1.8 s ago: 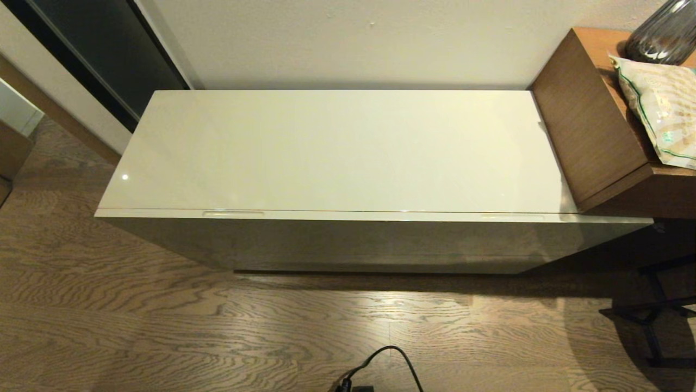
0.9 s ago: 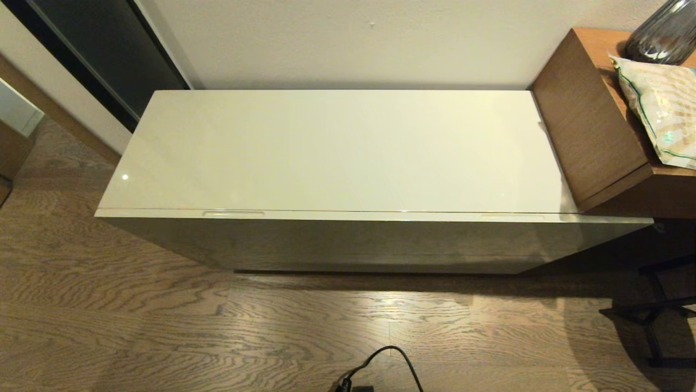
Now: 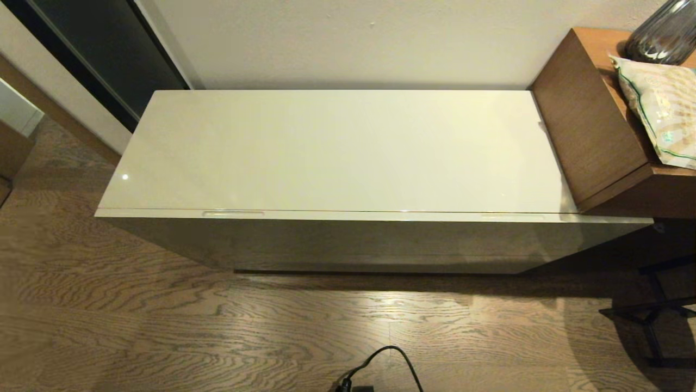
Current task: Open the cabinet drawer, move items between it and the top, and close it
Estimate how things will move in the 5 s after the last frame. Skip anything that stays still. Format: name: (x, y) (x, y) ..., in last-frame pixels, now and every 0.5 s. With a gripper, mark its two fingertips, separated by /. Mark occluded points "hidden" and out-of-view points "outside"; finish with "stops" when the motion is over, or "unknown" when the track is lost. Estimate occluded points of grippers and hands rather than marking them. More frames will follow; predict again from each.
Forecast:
robot's left gripper: outside outside outside outside outside (48, 353)/(51, 353) (171, 295)/(174, 296) (207, 250)/(209, 250) (232, 212)/(234, 212) (240, 221)/(242, 221) (237, 260)/(239, 260)

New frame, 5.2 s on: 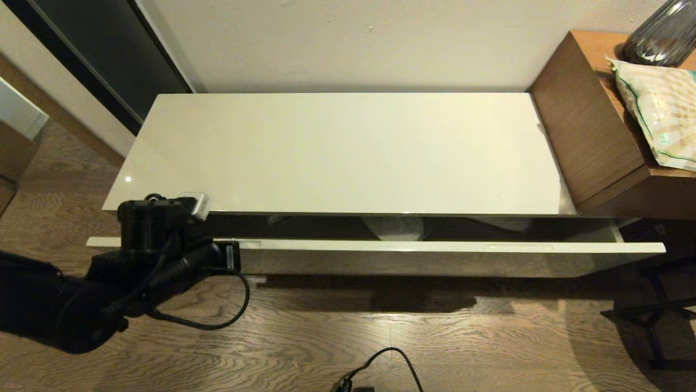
glossy white cabinet drawer: (375, 244) (374, 278) (373, 301) stops
white packet with blue label: hidden (290, 246) (287, 273) stops
plastic-wrapped white slippers: (384, 211) (384, 263) (384, 294) stops
robot's left gripper: (236, 277)/(238, 277) (210, 348)/(212, 349) (161, 361)/(163, 361) (152, 355)/(154, 355) (159, 360)/(161, 360) (170, 322)/(172, 324) (206, 279)/(217, 290) (234, 255)/(255, 284) (260, 213)/(277, 245) (274, 213)/(291, 246) (256, 228)/(277, 266)

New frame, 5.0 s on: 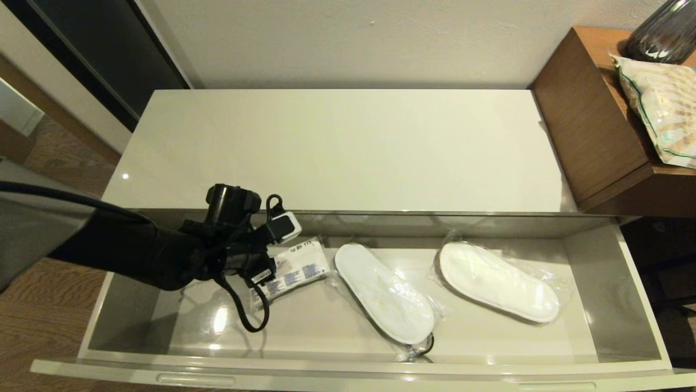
robot's left gripper: (256, 228)/(277, 266) (256, 230)/(284, 272) (265, 255)/(300, 286) (275, 250)/(308, 276) (280, 248)/(312, 273) (280, 250)/(311, 276) (281, 254)/(311, 280) (284, 258)/(305, 278) (293, 256)/(299, 262) (284, 256)/(290, 263) (283, 270)/(290, 279)

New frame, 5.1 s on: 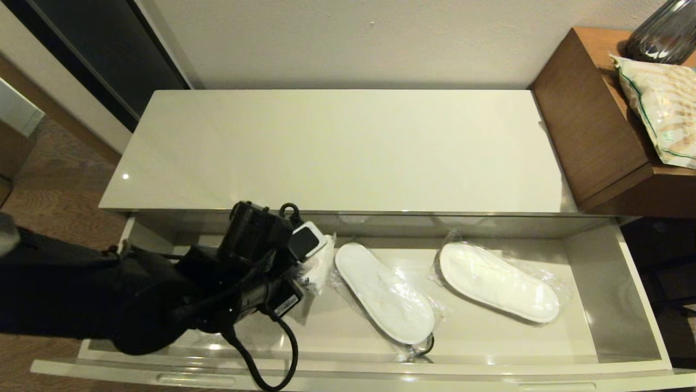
white packet with blue label: (288, 272) (318, 239) (348, 205) (367, 181) (363, 175) (360, 168) stops
robot's left gripper: (284, 261)/(291, 271) (295, 189)/(302, 201) (337, 150)/(345, 161) (365, 170)/(377, 191) (355, 139)/(378, 173) (332, 130)/(363, 172) (270, 168)/(296, 193) (116, 185)/(120, 187) outside stops

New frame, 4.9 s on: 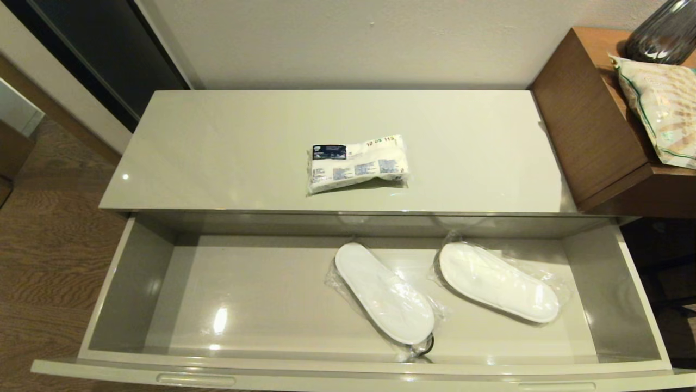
robot's right gripper: outside outside outside outside outside outside outside outside (592, 307)/(593, 306) (530, 352)/(530, 350) (456, 306)/(466, 292)

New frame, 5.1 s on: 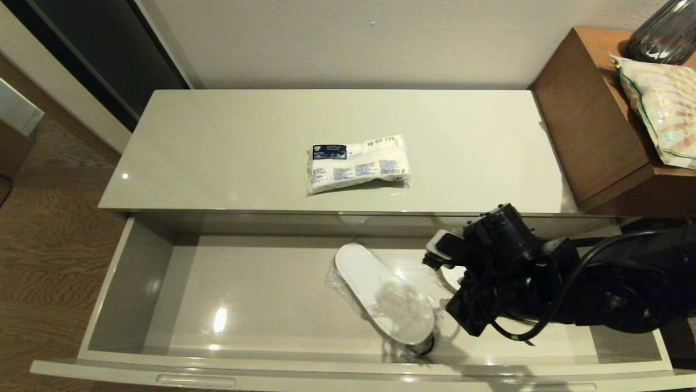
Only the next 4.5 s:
plastic-wrapped white slippers: (384, 294) (384, 294) (384, 294) (384, 294) (383, 294) (385, 293) (400, 294) (424, 297) (483, 284) (528, 235)
robot's right gripper: (440, 304)/(455, 283) (399, 324)/(427, 290) (374, 318)/(407, 288) (363, 314)/(397, 287) (361, 312)/(395, 286) (371, 309)/(390, 293) (391, 300)/(397, 296) (417, 305)/(424, 301) (472, 284)/(480, 280) (530, 233)/(540, 229)

